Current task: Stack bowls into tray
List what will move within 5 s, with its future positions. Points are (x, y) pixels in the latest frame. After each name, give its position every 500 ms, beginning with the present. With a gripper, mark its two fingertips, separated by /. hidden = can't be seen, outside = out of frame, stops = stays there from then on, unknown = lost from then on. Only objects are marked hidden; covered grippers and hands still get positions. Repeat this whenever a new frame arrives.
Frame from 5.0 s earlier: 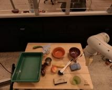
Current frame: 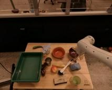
robot's right gripper: (81, 59)/(73, 50) (84, 59)/(76, 49) (84, 58)/(75, 50) (84, 59)/(75, 51) (82, 60)/(74, 52) (83, 61)/(75, 53) (83, 61)/(75, 53) (83, 61)/(75, 54) (83, 62)/(75, 54) (83, 62)/(75, 54) (84, 62)/(76, 55)

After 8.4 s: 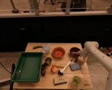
dark purple bowl: (75, 52) (75, 52) (75, 52) (76, 52) (77, 52) (77, 53) (75, 53) (74, 52) (74, 51) (74, 51) (72, 50)
robot's right gripper: (84, 63)/(76, 55) (84, 63)/(76, 55) (84, 63)/(76, 55) (82, 61)/(77, 57) (82, 61)/(78, 57) (84, 63)/(76, 55) (80, 59)/(75, 56) (78, 57)/(77, 56) (80, 56)/(79, 56) (81, 55)/(80, 54) (78, 53)/(78, 52)

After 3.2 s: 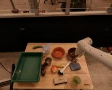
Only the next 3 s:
dark purple bowl: (73, 53) (74, 52) (74, 51) (74, 50) (70, 50) (66, 49) (63, 49)
robot's right gripper: (78, 58)/(76, 56) (78, 57)/(78, 56) (80, 56)/(80, 55) (80, 54)/(80, 54) (76, 53)/(76, 52) (72, 52)/(71, 51) (69, 51)/(68, 51)

